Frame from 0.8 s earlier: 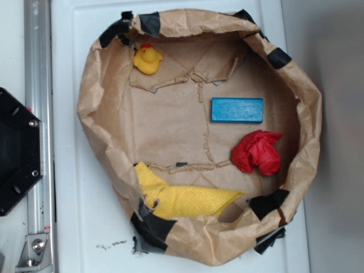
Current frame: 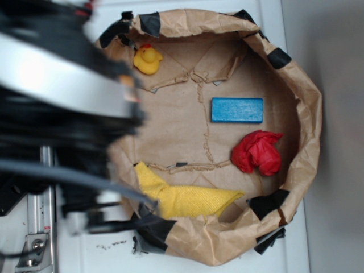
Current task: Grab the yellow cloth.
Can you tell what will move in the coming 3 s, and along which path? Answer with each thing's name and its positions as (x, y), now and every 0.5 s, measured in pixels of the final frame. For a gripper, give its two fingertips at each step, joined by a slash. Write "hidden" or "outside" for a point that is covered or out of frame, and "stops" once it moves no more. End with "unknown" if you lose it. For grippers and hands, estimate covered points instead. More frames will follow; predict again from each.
black robot gripper: (91, 199)/(71, 80) (137, 196)/(109, 86) (184, 192)/(147, 91) (191, 194)/(153, 114) (173, 202)/(146, 144) (162, 200)/(148, 169) (153, 181)/(149, 170)

